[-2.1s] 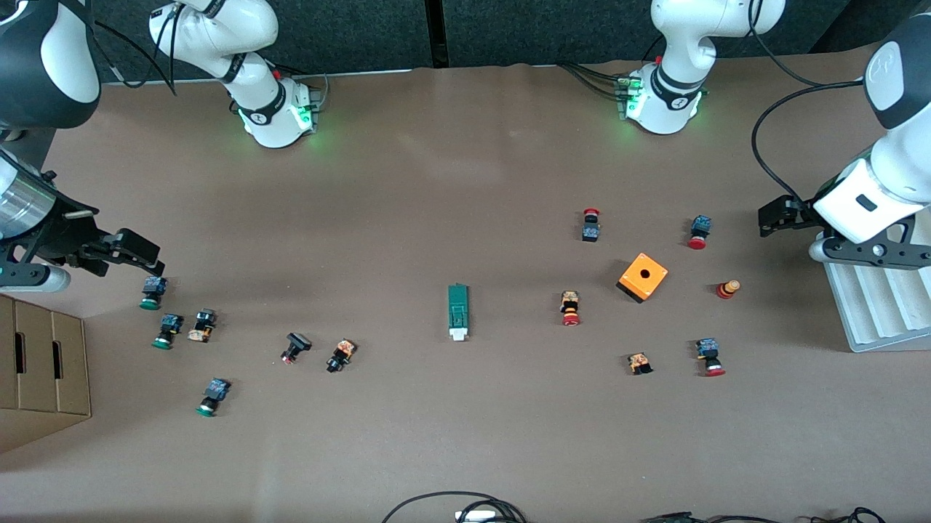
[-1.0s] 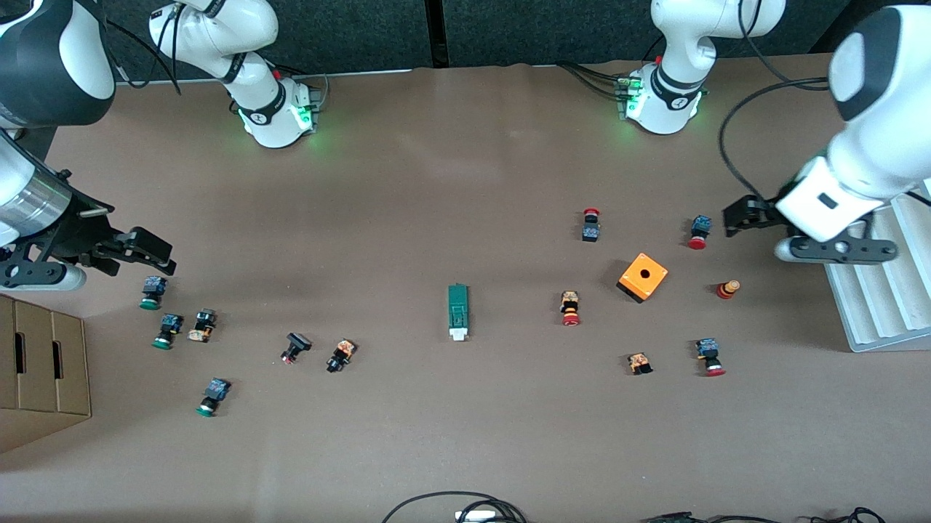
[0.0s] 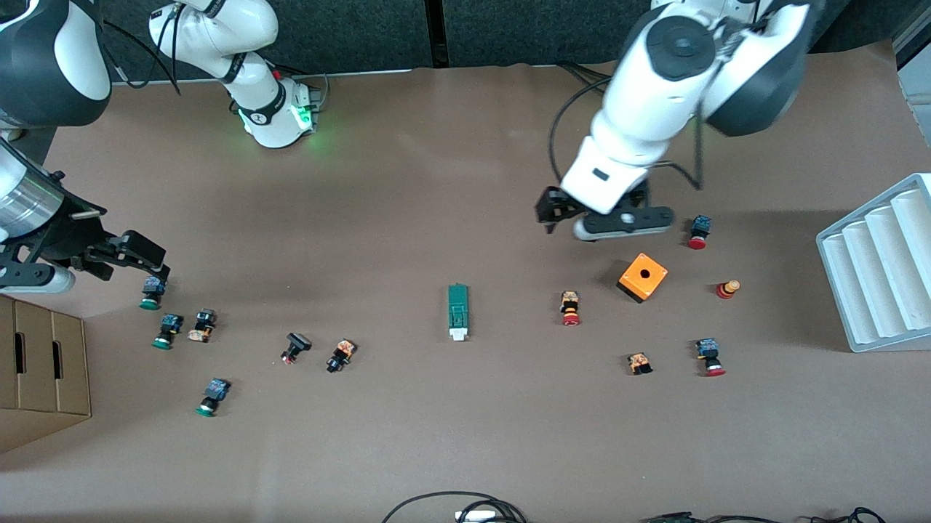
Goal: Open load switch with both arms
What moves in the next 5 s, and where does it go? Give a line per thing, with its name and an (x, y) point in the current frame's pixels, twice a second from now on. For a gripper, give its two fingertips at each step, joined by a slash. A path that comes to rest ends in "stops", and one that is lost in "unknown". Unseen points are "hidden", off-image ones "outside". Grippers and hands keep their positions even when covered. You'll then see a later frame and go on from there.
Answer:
robot's left gripper: (549, 230)/(600, 225) (479, 240)/(527, 230) (445, 257)/(488, 246) (431, 276)/(471, 268) (428, 285)/(466, 281) (436, 290)/(472, 285) (438, 294)/(474, 291) stops
robot's right gripper: (112, 278)/(164, 278) (109, 279)/(160, 280) (133, 282)/(184, 281) (165, 290)/(213, 291) (234, 314)/(279, 320) (293, 293)/(331, 317) (362, 289)/(383, 327) (421, 295)/(426, 335) (449, 308)/(445, 347) (458, 313)/(452, 347) (464, 317)/(457, 349)

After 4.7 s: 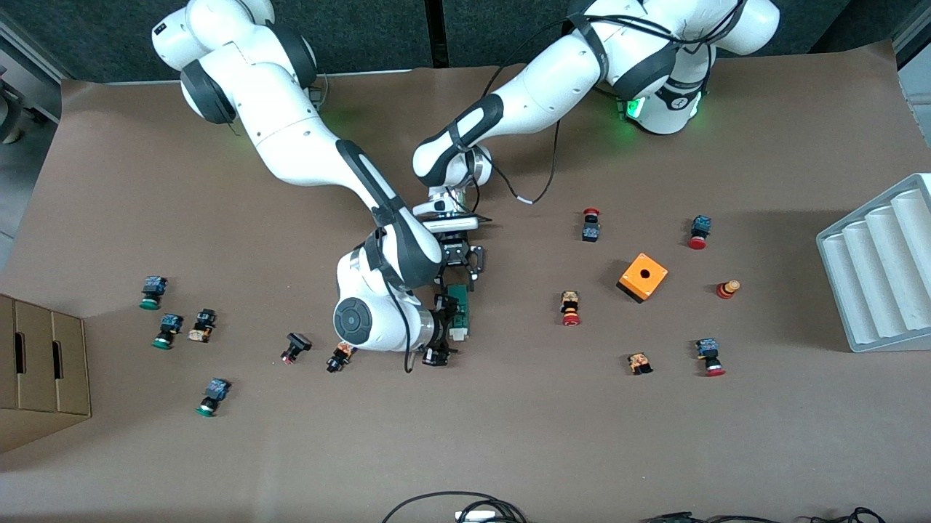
robot's right gripper: (462, 315)/(455, 348) (464, 318)/(458, 349) (465, 318)/(458, 347) (468, 321)/(463, 342) (469, 322)/(464, 342) (468, 324)/(464, 342) (466, 325)/(463, 341) (465, 324)/(462, 340) (464, 323)/(461, 338) (465, 319)/(463, 332) (465, 310)/(464, 323)

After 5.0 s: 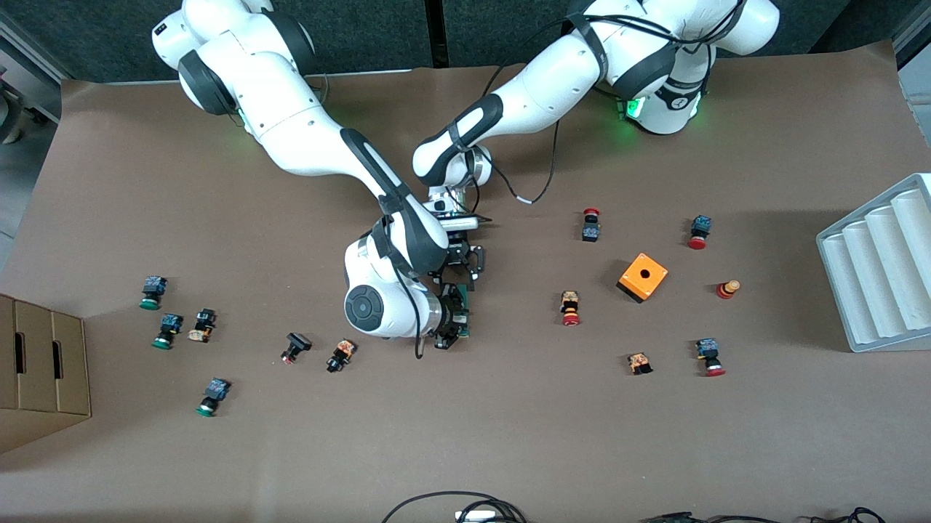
robot's right gripper: (466, 310)/(464, 323) (465, 310)/(464, 323) (465, 310)/(464, 322) (463, 308)/(462, 319) (462, 301)/(461, 312) (462, 299)/(461, 310) (462, 290)/(462, 301) (461, 288)/(461, 299) (459, 287)/(460, 297) (459, 287)/(460, 298) (456, 283)/(457, 308)

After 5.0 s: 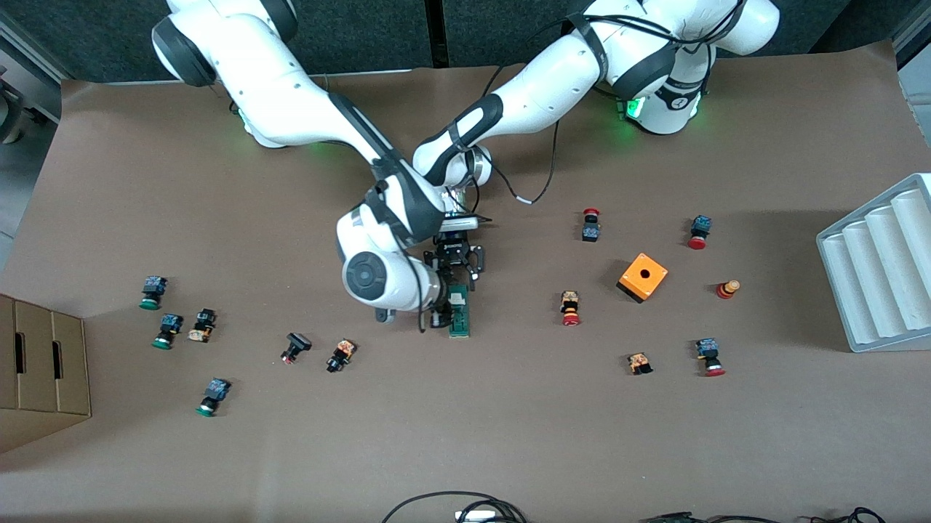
robot's left gripper: (443, 296)/(471, 293) (443, 296)/(471, 293) (444, 294)/(473, 289) (438, 283)/(473, 275) (433, 262)/(467, 258) (453, 240)/(486, 245) (515, 229)/(555, 242) (582, 241)/(635, 257) (606, 245)/(659, 264) (627, 247)/(683, 265) (648, 249)/(706, 265)
robot's right gripper: (454, 283)/(454, 310) (424, 276)/(432, 318) (330, 277)/(360, 309) (211, 263)/(255, 274) (125, 259)/(173, 257) (110, 261)/(161, 258) (72, 265)/(124, 259) stops

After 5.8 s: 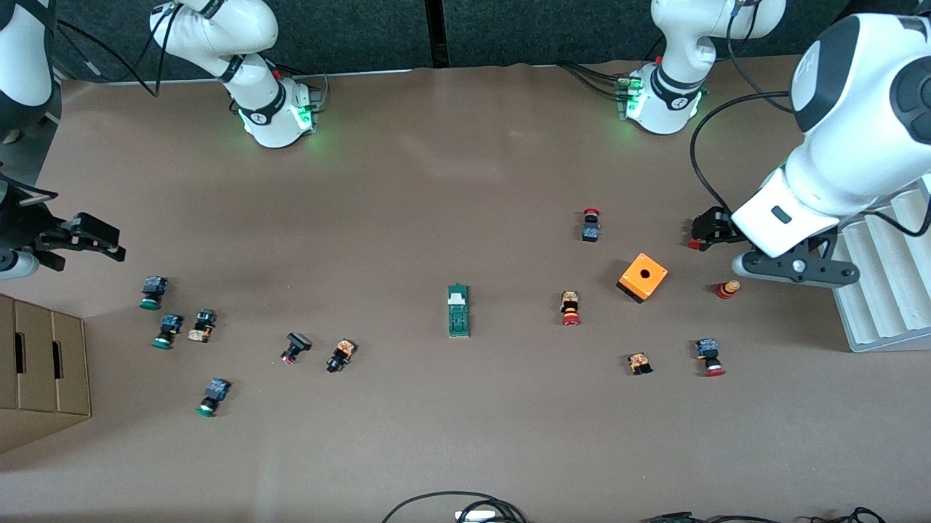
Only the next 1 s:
robot's left gripper: (703, 247)/(764, 254) (724, 231)/(784, 233) (748, 221)/(810, 220)

